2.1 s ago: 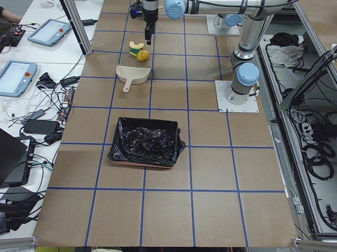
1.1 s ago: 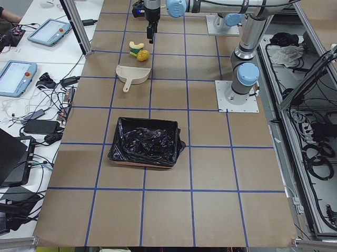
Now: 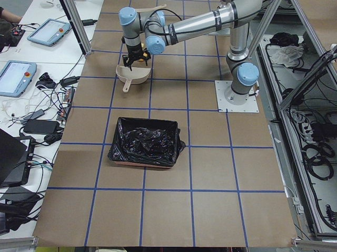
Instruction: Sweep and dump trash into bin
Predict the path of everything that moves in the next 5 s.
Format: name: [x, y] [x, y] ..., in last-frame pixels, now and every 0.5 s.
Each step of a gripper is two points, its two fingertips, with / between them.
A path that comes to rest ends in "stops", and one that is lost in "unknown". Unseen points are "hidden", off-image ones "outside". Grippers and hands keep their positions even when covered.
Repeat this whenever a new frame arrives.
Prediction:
hand brush with black bristles: [146, 12] [146, 12] [146, 12] [146, 12] [146, 12] [146, 12] [146, 12] [146, 12] [145, 14] [146, 21] [146, 29]
robot's left gripper: [132, 70]/[146, 66] [124, 71]/[139, 70] [120, 75]/[134, 76] [122, 80]/[136, 80] [123, 84]/[136, 83] [124, 85]/[137, 85] [124, 85]/[137, 84] [126, 85]/[135, 85] [129, 86]/[133, 85] stops
robot's right gripper: outside [157, 4]/outside [160, 10]/[157, 4] [162, 12]/[160, 7] [163, 13]/[161, 8] [163, 13]/[162, 9] [162, 10]/[162, 8] [162, 9]/[162, 6] [162, 16]/[162, 13] [163, 26]/[163, 23] [164, 33]/[164, 30]

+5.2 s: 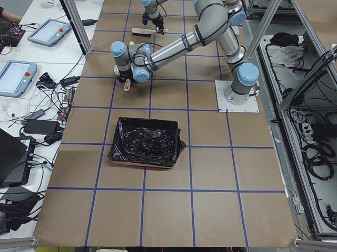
hand brush with black bristles: [146, 32] [145, 35] [144, 38] [143, 41] [143, 42] [144, 44] [144, 45] hidden hidden hidden hidden
robot's right gripper: [163, 36]/[163, 33] [161, 39]/[161, 36] [160, 43]/[160, 40] [160, 44]/[160, 41] [160, 45]/[161, 42] [161, 46]/[161, 44] [163, 49]/[163, 46] [164, 52]/[164, 49] [162, 55]/[163, 53] [162, 57]/[163, 54] [162, 59]/[163, 56]

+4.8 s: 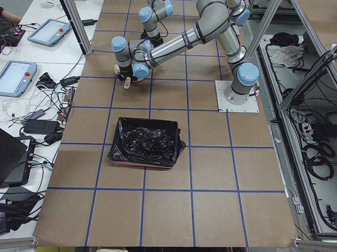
beige dustpan: [131, 74] [131, 74] [131, 74] [131, 74] [131, 73] [131, 73] [130, 72] [129, 74] [126, 77] [124, 80] [128, 84]
hand brush with black bristles: hidden hidden hidden hidden [143, 64] hidden hidden hidden hidden [142, 22] [143, 19]
robot's left gripper: [130, 84]/[131, 84] [130, 84]/[131, 84] [130, 84]/[131, 84] [130, 84]/[131, 84] [130, 84]/[131, 84] [130, 84]/[131, 84] [129, 82]/[131, 82] [129, 82]/[130, 82] [126, 85]/[128, 84] [125, 91]/[127, 91] [128, 95]/[129, 95]
robot's right gripper: [162, 58]/[163, 56] [161, 60]/[162, 58] [159, 63]/[160, 61] [159, 65]/[160, 63] [159, 68]/[160, 66] [159, 69]/[159, 67] [160, 64]/[161, 62] [161, 56]/[162, 54] [162, 43]/[162, 40] [159, 28]/[160, 26] [162, 21]/[162, 18]

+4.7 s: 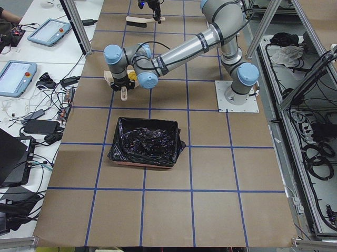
beige dustpan: [123, 81] [130, 85] [138, 102] [146, 120] [151, 132] [151, 138] [151, 140] [152, 140] [152, 139] [151, 138] [150, 138]
hand brush with black bristles: [142, 22] [145, 17] [144, 14] [144, 10] stops
yellow-brown toy potato: [135, 76] [143, 80] [152, 96] [160, 113] [165, 126] [165, 131] [166, 133] [168, 131] [168, 130] hidden hidden
yellow and green sponge: [128, 74] hidden hidden hidden [154, 126] [155, 131] [156, 134] [157, 133] [157, 132] hidden hidden
robot's left gripper: [125, 92]/[127, 92] [131, 98]/[132, 98] [142, 120]/[144, 120] [149, 136]/[151, 136] [148, 146]/[150, 146] [148, 153]/[150, 153] [149, 154]/[151, 154] [149, 152]/[151, 152] [148, 151]/[150, 151] [144, 151]/[146, 151] [146, 149]/[148, 149]
robot's right gripper: [160, 25]/[160, 22] [162, 19]/[162, 16] [160, 14]/[160, 12] stops

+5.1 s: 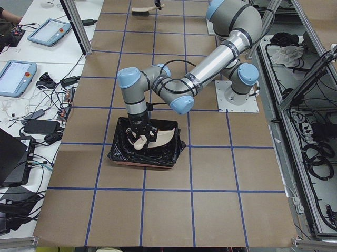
beige dustpan: [150, 138] [145, 127] [139, 109] [133, 87] [128, 69] [129, 72] [130, 73] [130, 74] [130, 75] stops
robot's left gripper: [146, 148]/[148, 148] [141, 142]/[143, 142] [134, 117]/[136, 117] [128, 89]/[130, 89] [130, 80]/[131, 80] [131, 83]/[132, 83] [127, 82]/[129, 82] [127, 84]/[129, 84] [127, 85]/[129, 85] [122, 83]/[133, 83] [120, 72]/[134, 72]
robot's right gripper: [160, 12]/[160, 10] [160, 12]/[160, 10] [160, 12]/[160, 10] [160, 13]/[160, 7] [158, 10]/[158, 4] outside outside outside outside stops

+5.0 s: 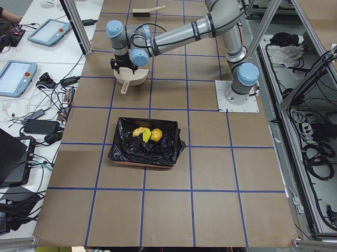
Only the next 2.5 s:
robot's left gripper: [120, 73]/[134, 73] [126, 61]/[140, 56] [132, 56]/[142, 46] [145, 48]/[148, 38] [150, 39]/[152, 29] [148, 37]/[149, 27]

